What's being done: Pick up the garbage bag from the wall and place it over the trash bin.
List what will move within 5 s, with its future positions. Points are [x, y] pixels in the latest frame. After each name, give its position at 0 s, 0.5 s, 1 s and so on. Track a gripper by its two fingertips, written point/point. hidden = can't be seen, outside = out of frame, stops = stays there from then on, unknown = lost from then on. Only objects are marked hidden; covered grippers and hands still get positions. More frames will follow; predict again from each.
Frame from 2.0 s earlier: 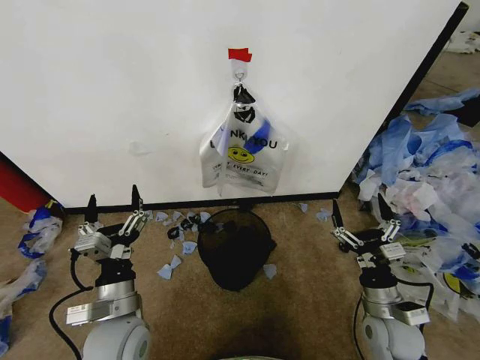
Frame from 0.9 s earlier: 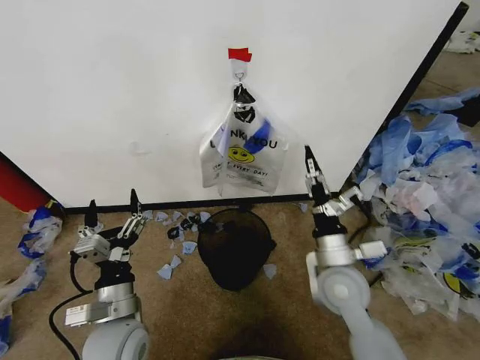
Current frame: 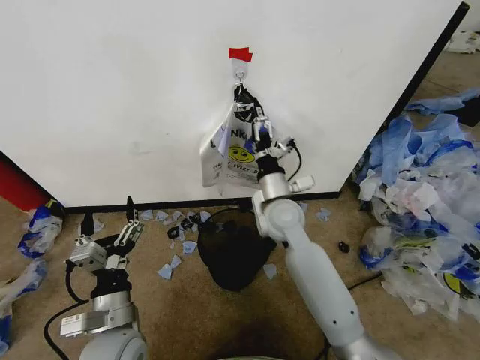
translucent plastic bag with blue handles: [245, 150] [245, 150] [242, 150] [241, 150] [241, 150] [241, 150] [241, 151] [241, 154] [245, 160] [249, 159] [249, 158]
robot's left gripper: [91, 210]/[128, 198] [88, 212]/[126, 200] [87, 213]/[124, 201] [90, 216]/[127, 203] [95, 219]/[131, 206] [97, 219]/[133, 207] [99, 219]/[135, 207] [99, 219]/[134, 207] [99, 217]/[134, 205] stops
robot's right gripper: [252, 118]/[255, 98] [254, 122]/[256, 102] [249, 126]/[250, 107] [245, 123]/[246, 105] [243, 117]/[243, 107] [244, 114]/[244, 113] [248, 119]/[248, 118] [249, 131]/[249, 131] [255, 147]/[255, 147] [259, 165]/[259, 165] [263, 177]/[263, 176]

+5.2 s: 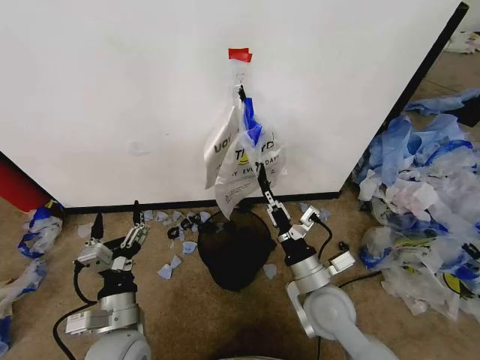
translucent plastic bag with blue handles: [248, 159] [246, 156] [244, 154] [243, 157] [243, 162] [242, 166] [241, 167] [243, 164] [249, 153] stops
robot's left gripper: [101, 214]/[135, 202] [102, 213]/[135, 202] [100, 213]/[134, 201] [98, 212]/[133, 200] [98, 212]/[133, 200] [97, 212]/[132, 200] [95, 213]/[130, 201] [102, 213]/[136, 202] [111, 201]/[145, 192] [141, 178]/[174, 178] [192, 153]/[221, 155]
robot's right gripper: [262, 182]/[262, 182] [263, 189]/[263, 189] [260, 209]/[260, 209] [255, 227]/[255, 227] [255, 239]/[255, 239] [251, 255]/[251, 255] [243, 278]/[243, 278] [269, 220]/[269, 220] [255, 204]/[255, 204] [236, 190]/[236, 190] [248, 195]/[248, 195]

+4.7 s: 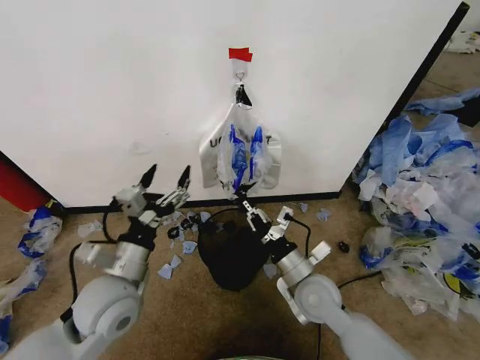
robot's left gripper: [153, 168]/[185, 169] [204, 146]/[233, 147] [241, 147]/[270, 151] [243, 145]/[270, 149] [238, 150]/[265, 155] [233, 154]/[259, 159] [233, 152]/[253, 156] [226, 156]/[246, 161] [230, 150]/[251, 156] [235, 158]/[247, 163] [238, 159]/[239, 159]
robot's right gripper: [238, 194]/[238, 194] [250, 199]/[249, 199] [259, 202]/[259, 202] [263, 204]/[263, 204] [265, 207]/[265, 207] [263, 209]/[263, 209] [263, 209]/[262, 209] [263, 211]/[263, 211] stops

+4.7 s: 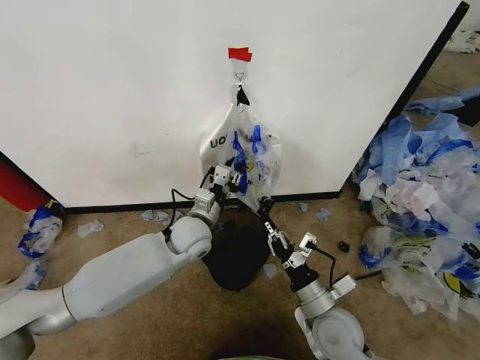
translucent plastic bag with blue handles: [249, 157] [246, 156] [243, 156] [240, 155] [237, 155] [233, 154] [228, 154] [224, 154] [222, 154] [224, 153] [227, 152]
robot's left gripper: [235, 159]/[242, 161] [236, 158]/[236, 158] [225, 155]/[226, 155] [211, 157]/[211, 157] [202, 153]/[202, 153] [195, 150]/[195, 150] [185, 149]/[185, 149] [181, 151]/[181, 151] [177, 154]/[177, 154] [182, 154]/[182, 154] [184, 154]/[184, 154]
robot's right gripper: [262, 213]/[262, 213] [262, 213]/[261, 213] [265, 210]/[265, 210] [265, 210]/[265, 210] [274, 213]/[274, 213] [287, 210]/[286, 210] [332, 138]/[323, 136] [243, 149]/[226, 146] [236, 143]/[215, 141] [251, 137]/[227, 138] [247, 140]/[221, 141]

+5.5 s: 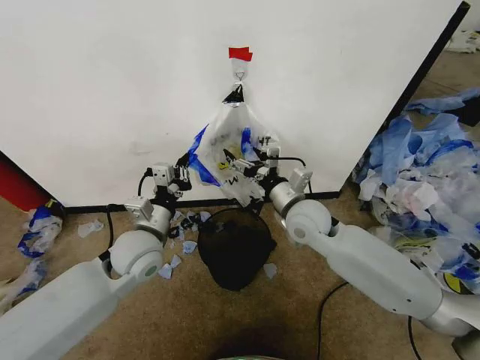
translucent plastic bag with blue handles: [229, 152] [229, 152] [226, 153] [227, 153] [235, 153] [237, 154] stops
robot's right gripper: [252, 147]/[227, 149] [251, 151]/[231, 154] [244, 152]/[237, 152] [250, 146]/[250, 146] [271, 139]/[271, 138] [272, 146]/[272, 146] [276, 153]/[276, 153] [286, 156]/[286, 156] [299, 134]/[298, 134] [295, 120]/[291, 116] [267, 154]/[245, 150]

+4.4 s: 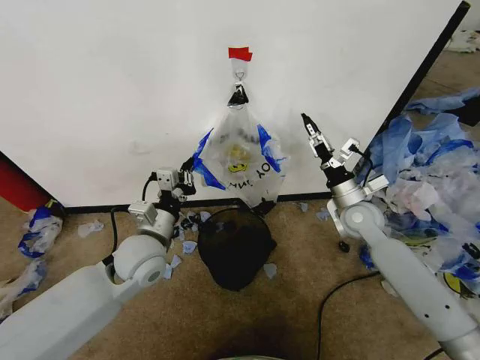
translucent plastic bag with blue handles: [241, 156] [240, 156] [239, 156] [239, 156] [239, 156] [239, 154] [235, 151] [232, 151] [232, 151] [233, 152] [233, 156]
robot's left gripper: [192, 158]/[192, 158] [192, 160]/[193, 160] [191, 160]/[191, 160] [190, 160]/[190, 160] [191, 160]/[191, 160] [191, 162]/[191, 162] [188, 163]/[188, 163] [184, 165]/[184, 165] [184, 166]/[185, 166] [182, 164]/[183, 164] [177, 164]/[178, 164]
robot's right gripper: [308, 118]/[305, 115] [266, 149]/[247, 144] [262, 142]/[236, 142] [260, 147]/[234, 148] [264, 151]/[238, 151] [269, 148]/[242, 148] [264, 145]/[238, 145] [257, 144]/[241, 144] [255, 145]/[253, 145] [255, 133]/[255, 133] [267, 134]/[267, 134]

